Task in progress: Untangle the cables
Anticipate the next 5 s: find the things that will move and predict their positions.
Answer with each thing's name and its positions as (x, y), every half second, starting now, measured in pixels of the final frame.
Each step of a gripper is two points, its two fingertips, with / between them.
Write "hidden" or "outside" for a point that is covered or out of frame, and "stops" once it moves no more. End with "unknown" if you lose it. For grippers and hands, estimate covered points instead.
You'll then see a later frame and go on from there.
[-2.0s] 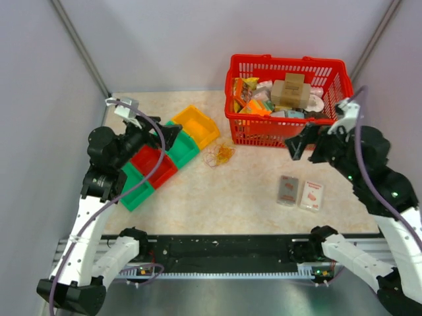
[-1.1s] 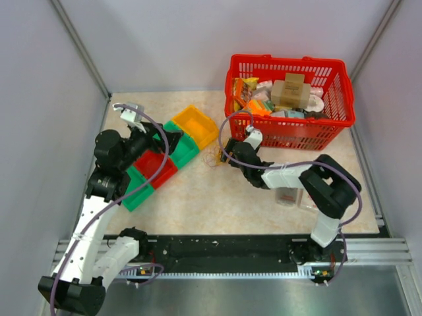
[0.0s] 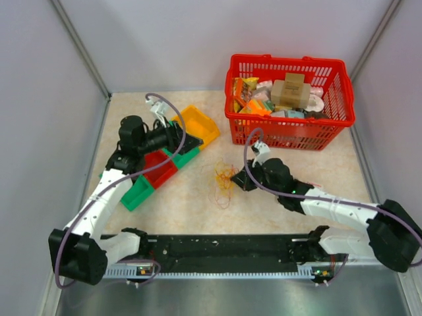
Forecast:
tangle of red, pink and yellow cables: (224, 182) (233, 200) (240, 211) (239, 211) (238, 212) (234, 213) (231, 214) (232, 206) (233, 204) (233, 203) (240, 195)
yellow cable: (224, 178) (234, 194) (240, 205) (239, 203) (239, 203) (232, 209) (228, 208) (229, 200) (230, 197) (230, 197) (226, 182)
yellow cable: (224, 178) (234, 194) (240, 205) (239, 203) (239, 203) (232, 209) (229, 209) (230, 201) (231, 199) (231, 198) (239, 192)
yellow cable: (224, 178) (234, 194) (240, 205) (239, 203) (239, 203) (232, 209) (229, 209) (230, 201) (231, 199) (231, 198) (239, 192)
robot's left gripper: (193, 137)/(203, 141) (219, 157)/(227, 165) (211, 163)/(221, 172) (220, 197)/(229, 202) (222, 185)/(230, 189) (210, 177)/(220, 183) (209, 176)/(214, 179) (212, 186)/(215, 193) (216, 188)/(220, 192) (221, 190)/(223, 192) (210, 176)/(210, 176)
robot's right gripper: (231, 178)/(231, 178) (241, 184)/(242, 184) (241, 195)/(251, 191) (243, 201)/(254, 199) (244, 200)/(245, 200) (236, 202)/(236, 202) (233, 204)/(233, 204) (235, 196)/(235, 196) (236, 194)/(236, 194) (236, 194)/(236, 194) (242, 185)/(242, 185)

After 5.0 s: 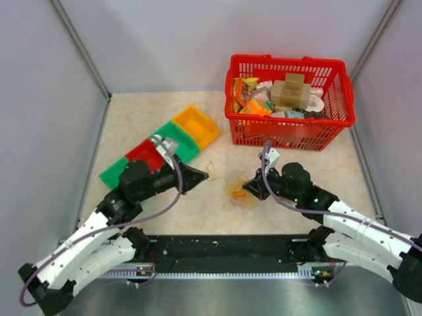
tangle of red, pink and yellow cables: (241, 195) (250, 198) (247, 200) (246, 201) (247, 199) (247, 199) (247, 200) (246, 202) (241, 204) (236, 205) (236, 207)
yellow cable: (226, 181) (165, 158) (164, 150) (182, 147) (188, 125) (192, 123) (194, 125) stops
yellow cable: (239, 192) (252, 194) (250, 195) (249, 195) (249, 194) (249, 194) (249, 195) (249, 197) (243, 199) (235, 199) (235, 200)
yellow cable: (239, 192) (252, 194) (250, 195) (249, 195) (249, 194) (249, 194) (249, 195) (249, 197) (243, 199) (235, 199) (235, 200)
robot's left gripper: (208, 174)/(208, 174) (154, 151)/(154, 151) (140, 145)/(140, 145) (178, 142)/(178, 142) (189, 113)/(189, 113) (189, 101)/(189, 101) (194, 112)/(194, 112) (180, 120)/(194, 115) (201, 175)/(210, 177) (212, 206)/(222, 212) (211, 203)/(221, 208)
robot's right gripper: (243, 185)/(243, 185) (259, 187)/(259, 187) (256, 189)/(256, 189) (254, 189)/(254, 189) (254, 186)/(254, 186) (253, 186)/(253, 186) (254, 187)/(254, 187) (253, 189)/(253, 189) (245, 191)/(245, 191) (239, 190)/(239, 190) (239, 192)/(239, 192)

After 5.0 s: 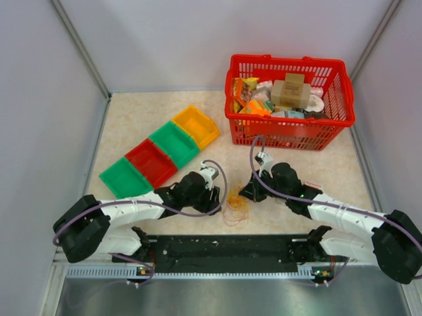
tangle of red, pink and yellow cables: (236, 207) (237, 207) (242, 189) (249, 183) (251, 190) (247, 195) (241, 198) stops
yellow cable: (235, 200) (237, 201) (228, 187) (205, 174) (143, 164) (138, 152) (177, 140) (183, 125) (188, 109) (191, 119) (194, 124)
yellow cable: (235, 200) (237, 201) (244, 190) (250, 185) (249, 189) (244, 194) (238, 197) stops
robot's left gripper: (211, 204)/(221, 209) (222, 200)/(223, 200) (202, 181)/(202, 181) (155, 156)/(155, 156) (98, 150)/(98, 150) (115, 143)/(115, 143) (163, 125)/(163, 125) (162, 97)/(162, 97) (168, 87)/(168, 87) (172, 102)/(172, 102) (179, 115)/(179, 115)
robot's right gripper: (239, 192)/(239, 192) (240, 191)/(240, 191) (257, 184)/(257, 184) (267, 186)/(267, 186) (270, 186)/(270, 186) (263, 190)/(263, 190) (258, 190)/(258, 190) (259, 189)/(259, 189) stops

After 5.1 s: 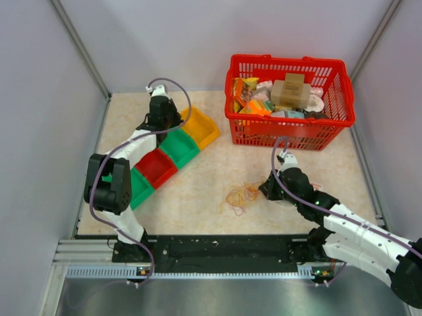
tangle of red, pink and yellow cables: (242, 197) (242, 197) (242, 197) (241, 197) (240, 197) (239, 198) (235, 200) (232, 203) (232, 203) stops
yellow cable: (239, 196) (239, 196) (239, 196) (238, 196) (238, 196) (236, 197) (232, 199) (229, 201) (228, 202) (227, 202) (224, 202)
robot's left gripper: (179, 116)/(179, 116) (165, 118)/(165, 118) (180, 119)/(180, 119) (180, 117)/(180, 117) (171, 116)/(184, 113) (183, 141)/(195, 139) (211, 195)/(219, 199) (223, 198)/(230, 202) (227, 203)/(229, 203) (228, 196)/(228, 196) (228, 195)/(228, 195)
robot's right gripper: (260, 187)/(260, 187) (260, 188)/(260, 188) (259, 188)/(259, 188) (258, 186)/(258, 186) (258, 187)/(258, 187) (256, 188)/(256, 188) (249, 189)/(249, 189) (244, 194)/(244, 194) (244, 195)/(244, 195) (239, 200)/(250, 198) (235, 197)/(245, 194)

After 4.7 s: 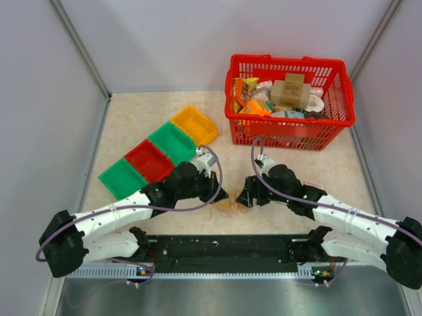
tangle of red, pink and yellow cables: (231, 205) (229, 206) (229, 198) (195, 200) (181, 200) (186, 199) (195, 195) (215, 193) (227, 193) (223, 194) (222, 196)
yellow cable: (226, 202) (223, 202) (214, 185) (173, 170) (161, 165) (172, 163) (176, 164) (176, 162) (170, 158) (158, 154) (153, 148)
robot's left gripper: (228, 195)/(228, 195) (225, 193)/(225, 193) (202, 168)/(202, 168) (150, 151)/(150, 151) (143, 147)/(143, 147) (171, 148)/(171, 148) (161, 145)/(161, 145) (124, 138)/(124, 138) (126, 132)/(126, 132) (120, 113)/(120, 113) (119, 108)/(119, 108)
robot's right gripper: (237, 200)/(249, 195) (234, 198)/(241, 197) (244, 195)/(244, 195) (257, 196)/(257, 196) (250, 200)/(259, 199) (196, 201)/(208, 190) (191, 191)/(192, 190) (232, 200)/(232, 200) (257, 186)/(257, 186) (262, 194)/(269, 194) (222, 188)/(237, 181)

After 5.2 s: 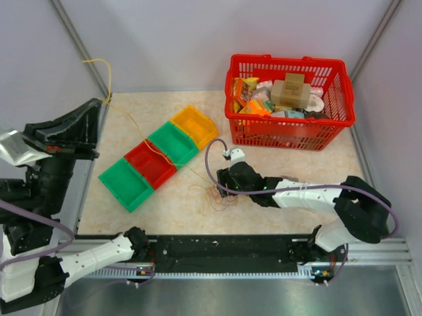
tangle of red, pink and yellow cables: (222, 196) (231, 193) (249, 189) (257, 188) stops
yellow cable: (150, 145) (128, 131) (124, 128) (95, 128) (72, 143) (126, 144) (154, 158) (174, 185) (184, 190) (190, 183) (191, 184)
robot's left gripper: (99, 97)/(99, 97) (43, 86)/(43, 86) (79, 93)/(79, 93) (32, 102)/(32, 102) (43, 103)/(43, 103) (92, 95)/(92, 95) (137, 128)/(137, 128) (183, 182)/(183, 182) (203, 170)/(203, 170) (198, 168)/(198, 168) (206, 171)/(206, 171)
robot's right gripper: (218, 187)/(230, 181) (233, 186)/(233, 186) (268, 180)/(268, 180) (272, 181)/(272, 181) (266, 179)/(266, 179) (265, 177)/(265, 177) (272, 180)/(272, 180) (270, 182)/(270, 182) (269, 184)/(269, 184) stops

